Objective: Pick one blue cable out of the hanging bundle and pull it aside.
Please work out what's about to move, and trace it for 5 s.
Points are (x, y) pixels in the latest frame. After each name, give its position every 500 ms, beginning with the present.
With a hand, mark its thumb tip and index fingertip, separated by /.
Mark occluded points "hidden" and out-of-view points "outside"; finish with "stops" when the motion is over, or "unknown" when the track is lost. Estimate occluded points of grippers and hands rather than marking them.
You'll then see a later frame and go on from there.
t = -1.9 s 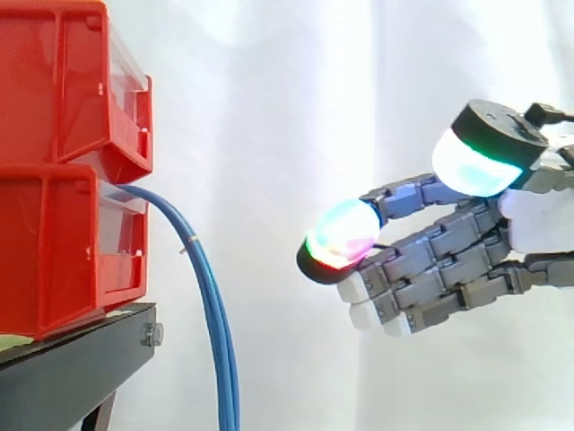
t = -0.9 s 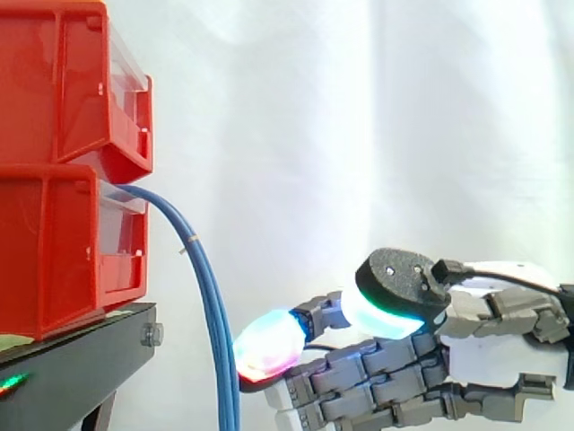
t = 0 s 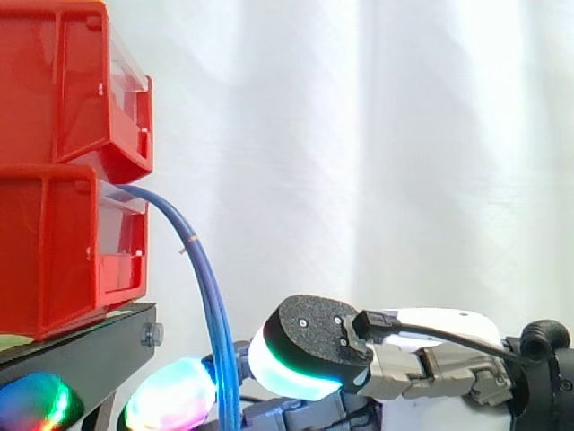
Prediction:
blue cable with tape marker: (207, 275) (207, 275) (207, 275) (209, 275) (217, 275) (226, 275) (233, 272) (242, 267) (257, 256) (272, 245) (287, 232)
plain blue cable: (202, 277) (202, 277) (202, 277) (204, 278) (213, 278) (222, 278) (229, 276) (238, 272) (254, 260) (270, 249) (287, 237)
plain blue cable: (211, 273) (211, 273) (211, 273) (212, 273) (221, 273) (229, 274) (237, 273) (246, 270) (261, 257) (277, 245) (295, 235)
robot hand with glowing fingertips: (274, 374)/(164, 404) (276, 372)/(166, 407) (272, 317)/(162, 367) (266, 284)/(161, 337) (263, 271)/(170, 322) (261, 258)/(180, 308) (257, 237)/(187, 298) (255, 217)/(194, 286) (262, 214)/(208, 267) (269, 210)/(221, 248) (279, 195)/(233, 230)

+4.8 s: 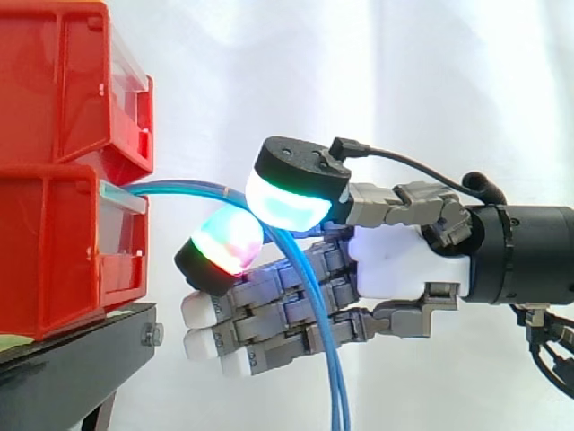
blue cable with tape marker: (282, 239) (296, 222) (303, 212) (305, 206) (307, 200) (309, 198) (310, 198) (312, 198) stops
plain blue cable: (280, 242) (298, 230) (309, 220) (316, 213) (324, 205) (326, 201) stops
plain blue cable: (286, 237) (309, 231) (321, 224) (325, 215) (328, 206) (331, 202) (333, 203) (335, 203) (336, 203) (343, 200) (337, 199)
robot hand with glowing fingertips: (273, 207)/(230, 236) (288, 176)/(239, 221) (295, 156)/(244, 208) (297, 143)/(246, 196) (298, 131)/(248, 184) (298, 127)/(251, 179) (296, 130)/(256, 180) (294, 132)/(261, 181) (297, 145)/(268, 179) (304, 141)/(267, 178) (302, 142)/(267, 179)

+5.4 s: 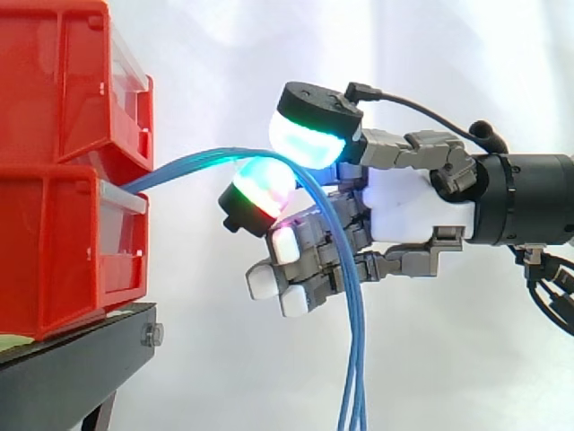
blue cable with tape marker: (317, 196) (333, 196) (335, 200) (325, 207) (334, 200) (327, 207) (317, 215) (315, 213) (316, 214) (317, 215) (314, 211)
plain blue cable: (318, 200) (326, 203) (325, 207) (327, 207) (322, 211) (324, 217) (334, 215) (350, 211) (337, 218) (310, 231) (230, 265)
plain blue cable: (323, 198) (329, 202) (328, 206) (335, 207) (325, 212) (332, 212) (294, 231) (224, 267) (222, 267) (219, 268) (210, 272)
robot hand with glowing fingertips: (296, 147)/(268, 181) (311, 153)/(272, 182) (314, 158)/(274, 187) (304, 156)/(277, 190) (305, 137)/(276, 192) (302, 146)/(277, 196) (303, 151)/(279, 200) (308, 133)/(278, 202) (316, 162)/(281, 203) (319, 184)/(283, 204) (303, 174)/(281, 205)

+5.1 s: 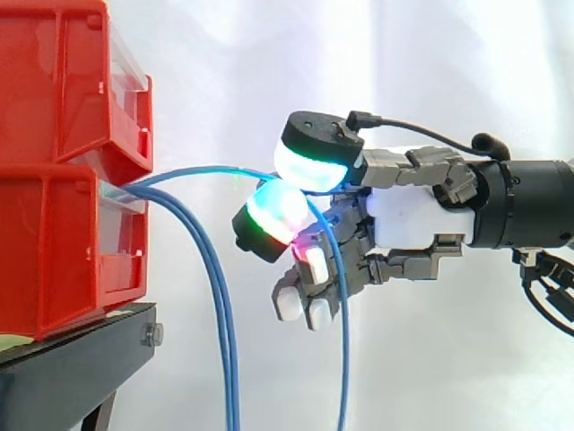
blue cable with tape marker: (314, 210) (316, 230) (292, 245) (286, 256) (277, 265) (279, 261) (282, 253) (284, 236) (303, 229) (313, 229) (320, 230)
robot hand with glowing fingertips: (300, 171)/(281, 206) (312, 183)/(281, 225) (309, 200)/(272, 258) (306, 229)/(276, 277) (307, 243)/(286, 302) (308, 241)/(284, 305) (303, 226)/(276, 288) (299, 215)/(266, 260) (307, 202)/(278, 245) (315, 203)/(289, 244) (321, 209)/(299, 247)

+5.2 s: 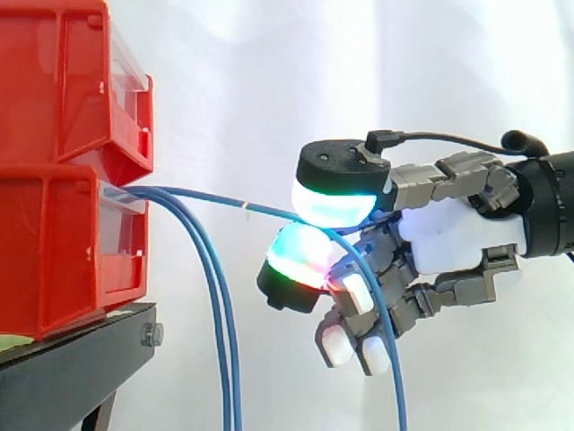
blue cable with tape marker: (323, 231) (325, 238) (320, 250) (312, 261) (306, 270) (297, 280) (294, 289) (292, 294) stops
plain blue cable: (208, 274) (208, 274) (209, 274) (209, 274) (209, 274) (209, 274) (200, 276) (195, 277) stops
robot hand with glowing fingertips: (324, 211)/(303, 248) (327, 220)/(306, 257) (335, 238)/(310, 274) (343, 259)/(315, 292) (350, 277)/(321, 308) (362, 301)/(328, 328) (388, 335)/(349, 358) (404, 359)/(363, 377) (406, 366)/(364, 382) stops

